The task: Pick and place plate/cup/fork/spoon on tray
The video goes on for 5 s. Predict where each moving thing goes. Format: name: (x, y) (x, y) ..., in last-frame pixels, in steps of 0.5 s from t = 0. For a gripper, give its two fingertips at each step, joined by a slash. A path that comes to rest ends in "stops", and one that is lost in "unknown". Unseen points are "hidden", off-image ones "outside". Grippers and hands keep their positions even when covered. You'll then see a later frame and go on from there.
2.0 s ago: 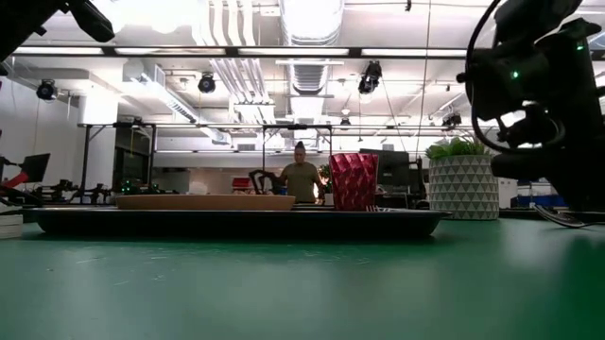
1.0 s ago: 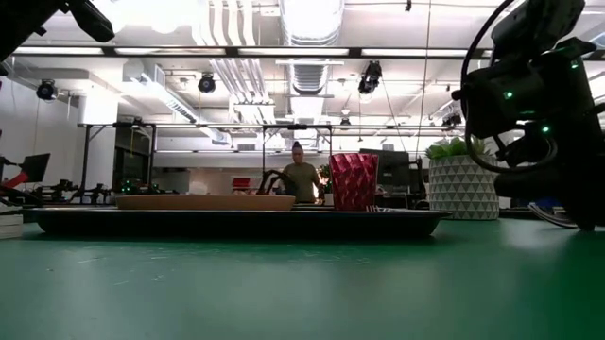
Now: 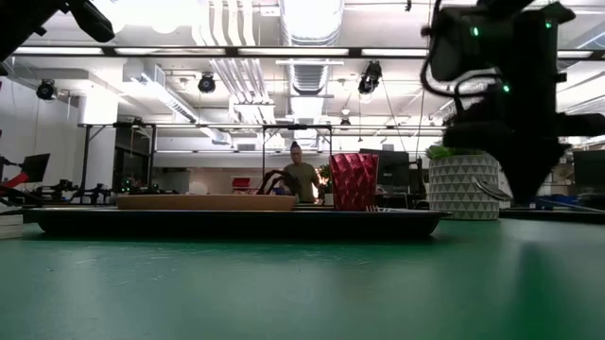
spoon with teal handle: (527, 199) (412, 147) (357, 148) (345, 140) (341, 136) (342, 167) (341, 193) hidden hidden hidden hidden
right gripper: (520, 204)/(526, 204) (399, 145)/(405, 147) (348, 146)/(354, 148) (332, 143)/(338, 144) (324, 144)/(330, 145) (331, 179)/(337, 179) (335, 206)/(340, 203) (334, 212)/(341, 211) (329, 213)/(342, 213) (324, 194)/(343, 195) (325, 173)/(342, 175)

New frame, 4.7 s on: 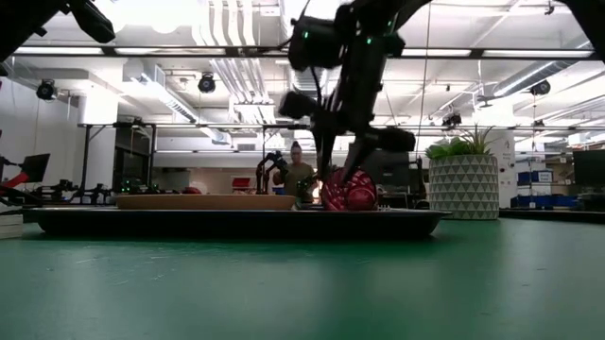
red faceted cup: (350, 191) (350, 191) (350, 191) (350, 191) (350, 190) (349, 187) (347, 183) (345, 178) (348, 180) (351, 182) (352, 182)
right gripper: (322, 182)/(343, 183) (327, 167)/(340, 169) (331, 152)/(338, 155) (342, 164)/(346, 167) (347, 181)/(351, 179) (346, 170)/(351, 167) (344, 146)/(349, 145) (341, 122)/(348, 124) (340, 149)/(348, 150) (339, 175)/(348, 176) (338, 185)/(346, 186)

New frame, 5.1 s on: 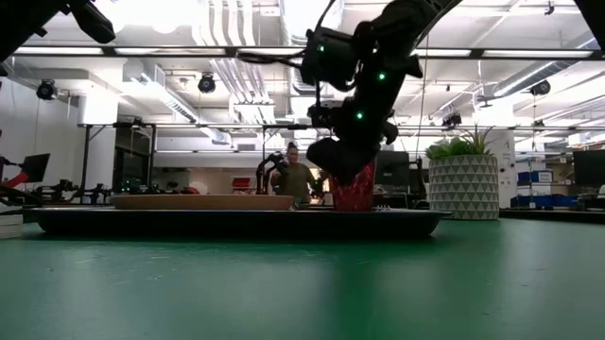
spoon with teal handle: hidden hidden hidden hidden hidden hidden hidden hidden hidden (322, 200) (312, 150)
tan plate: (202, 203) (202, 203) (202, 203) (202, 203) (202, 203) (202, 203) (202, 203) (202, 203) (202, 203) (184, 203) (184, 203)
right gripper: (337, 184)/(346, 186) (320, 187)/(326, 193) (318, 181)/(322, 186) (303, 181)/(309, 186) (301, 192)/(306, 195) (306, 212)/(313, 215) (311, 214)/(318, 216) (315, 215)/(322, 217) (320, 216)/(327, 218) (313, 199)/(320, 202) (303, 148)/(309, 152)

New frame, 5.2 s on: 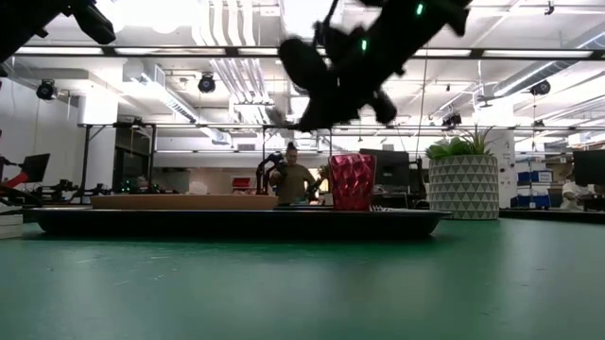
spoon with teal handle: (308, 130) (304, 59) (332, 32) (322, 27) (317, 22) (311, 16) (306, 25) (293, 24) (280, 20) stops
left gripper: outside outside outside (304, 21)/(303, 2) (318, 21)/(314, 3) (328, 21)/(326, 13) (325, 34)/(324, 29) (312, 36)/(310, 31) (296, 33)/(294, 28) (296, 36)/(294, 31) (297, 38)/(295, 34)
right gripper: (299, 127)/(304, 131) (288, 51)/(292, 57) (318, 11)/(320, 19) (308, 3)/(311, 8) (306, 0)/(310, 4) (302, 0)/(306, 2) (299, 0)/(302, 4) (293, 7)/(296, 12) (286, 16)/(288, 22) (282, 14)/(284, 21) (277, 11)/(280, 20)

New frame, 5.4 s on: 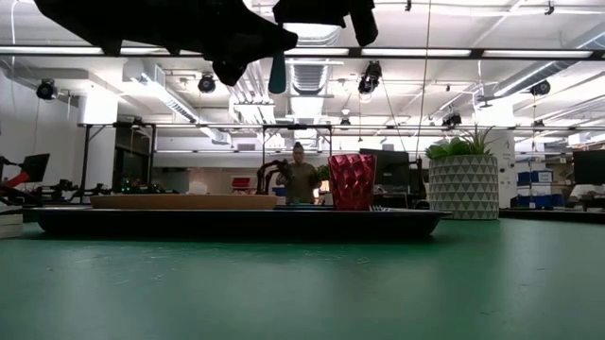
spoon with teal handle: (280, 26) (293, 40) (306, 64) (320, 134) (312, 176) (310, 190) (314, 205) stops
left gripper: (297, 41)/(295, 36) (287, 46)/(284, 33) (261, 49)/(256, 32) (229, 34)/(221, 14) (225, 24)/(216, 3) (224, 22)/(216, 1) (224, 22)/(216, 1) (224, 25)/(215, 5) (223, 30)/(215, 10) (221, 40)/(212, 17) (220, 45)/(211, 22)
right gripper: (273, 9)/(276, 19) (284, 28)/(288, 37) (300, 62)/(304, 69) (313, 131)/(318, 139) (307, 177)/(312, 183) (302, 188)/(309, 195) (301, 188)/(310, 197) (309, 172)/(319, 182) (316, 155)/(326, 165) (321, 146)/(333, 156) (321, 145)/(335, 155)

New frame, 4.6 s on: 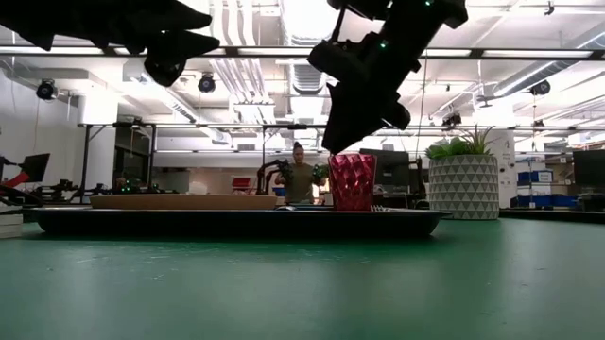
spoon with teal handle: (315, 210) (315, 210) (315, 210) (315, 210) (315, 210) (332, 190) (352, 162) (338, 101) (314, 41) (300, 20) (288, 4)
left gripper: (220, 42)/(212, 19) (219, 45)/(211, 23) (220, 44)/(212, 21) (220, 44)/(213, 21) (220, 45)/(212, 22) (219, 45)/(212, 23) (220, 41)/(213, 18) (247, 20)/(238, 8) (273, 2)/(263, 0) outside outside
right gripper: (322, 145)/(334, 155) (320, 145)/(336, 155) (317, 174)/(336, 180) (295, 203)/(313, 208) (300, 212)/(312, 215) (315, 193)/(324, 197) (332, 165)/(339, 169) (310, 89)/(315, 94) (283, 22)/(286, 27) outside outside

